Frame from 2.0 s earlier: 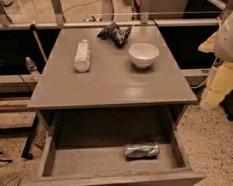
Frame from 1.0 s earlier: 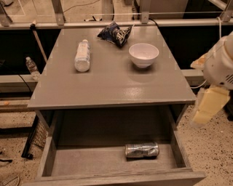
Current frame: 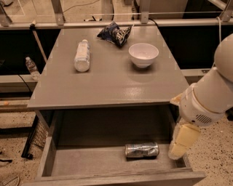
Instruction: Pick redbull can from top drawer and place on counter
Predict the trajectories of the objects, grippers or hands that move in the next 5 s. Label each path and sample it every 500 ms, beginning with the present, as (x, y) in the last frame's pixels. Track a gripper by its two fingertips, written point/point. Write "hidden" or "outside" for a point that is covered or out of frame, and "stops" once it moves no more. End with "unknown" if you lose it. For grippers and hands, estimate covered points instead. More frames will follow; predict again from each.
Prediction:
robot gripper with yellow fingers: (170, 102)/(172, 157) (164, 107)/(168, 162) (160, 111)/(163, 165) (156, 114)/(160, 164) (152, 116)/(155, 163) (149, 118)/(152, 163) (145, 121)/(148, 165) (145, 121)/(148, 165) (144, 122)/(147, 163) (144, 127)/(146, 163) (144, 134)/(145, 158)

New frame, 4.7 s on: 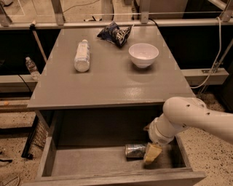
silver Red Bull can: (142, 150) (143, 148) (144, 146) (147, 144) (148, 141) (150, 138) (151, 133) (153, 127) (154, 120) (154, 114) (153, 109)
robot gripper with yellow fingers: (143, 129)/(146, 163) (145, 136)/(145, 156) (147, 137)/(147, 153) (149, 136)/(149, 151) (151, 132)/(152, 149) (153, 129)/(154, 145) (154, 123)/(156, 140) (156, 117)/(158, 134) (158, 110)/(160, 128) (158, 101)/(161, 121) (157, 96)/(160, 116)

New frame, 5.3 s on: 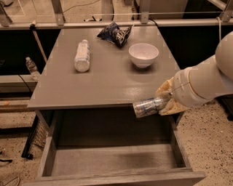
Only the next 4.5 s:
silver Red Bull can: (153, 106) (153, 101) (153, 91) (151, 85) (150, 83) (148, 81) (147, 79) (148, 79) stops
robot gripper with yellow fingers: (156, 94)/(159, 113) (156, 88)/(159, 108) (156, 79)/(159, 98) (154, 75)/(156, 93) (152, 73)/(154, 90) (151, 72)/(153, 88) (149, 69)/(151, 86) (152, 63)/(156, 92) (155, 56)/(161, 98) (157, 51)/(165, 102)

